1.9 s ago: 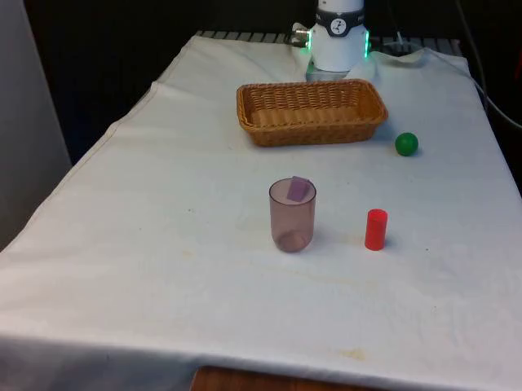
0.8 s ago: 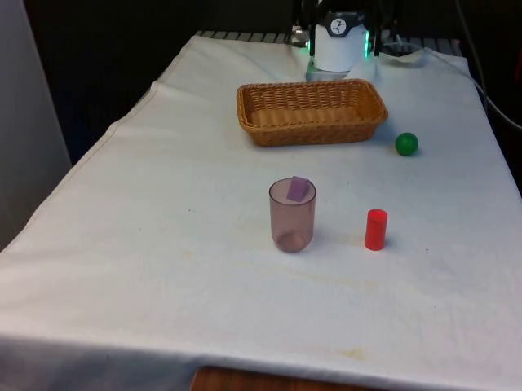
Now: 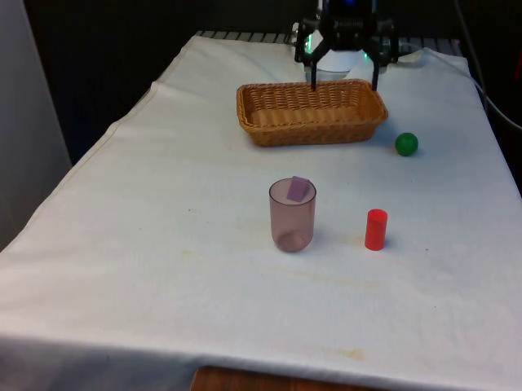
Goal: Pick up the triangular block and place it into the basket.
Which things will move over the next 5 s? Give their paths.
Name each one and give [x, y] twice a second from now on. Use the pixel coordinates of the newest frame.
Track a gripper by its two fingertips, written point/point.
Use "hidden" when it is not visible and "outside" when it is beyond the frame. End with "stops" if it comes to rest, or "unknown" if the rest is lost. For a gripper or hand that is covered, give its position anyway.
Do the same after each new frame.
purple triangular block: [299, 189] [299, 189] [299, 189] [299, 189] [299, 189] [299, 189] [299, 189] [299, 189] [298, 187] [297, 176] [297, 160]
black two-finger gripper: [313, 90]/[374, 90] [303, 108]/[361, 111] [288, 122]/[343, 126] [282, 135]/[337, 141] [277, 148]/[331, 155] [271, 160]/[325, 169] [271, 169]/[323, 179] [273, 178]/[319, 187] [277, 184]/[314, 192] [282, 176]/[309, 182] [286, 163]/[307, 167]

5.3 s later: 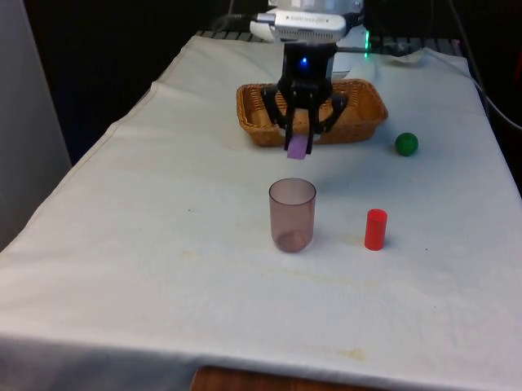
purple triangular block: [298, 147] [298, 136] [300, 125] [305, 103] [310, 88] [313, 79] [316, 76] [319, 72] [310, 89] [302, 106] [298, 114]
black two-finger gripper: [286, 150]/[308, 154] [287, 139]/[309, 143] [289, 128]/[311, 131] [294, 107]/[316, 110] [298, 92]/[320, 94] [302, 84]/[323, 86] [305, 80]/[326, 81] [308, 77]/[329, 77] [300, 94]/[320, 95] [293, 111]/[310, 112] [289, 119]/[306, 120]

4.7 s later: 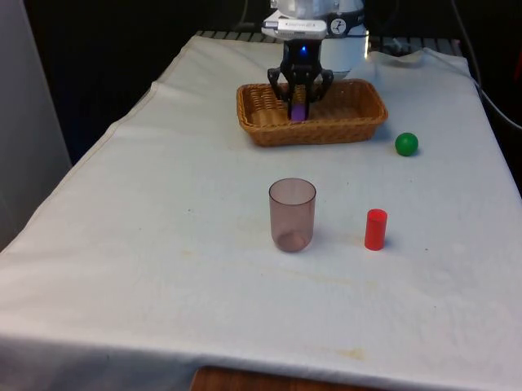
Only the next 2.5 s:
black two-finger gripper: [290, 118]/[307, 119] [289, 119]/[306, 120] [280, 116]/[314, 117] [276, 108]/[319, 108] [273, 97]/[320, 97] [269, 90]/[317, 90]

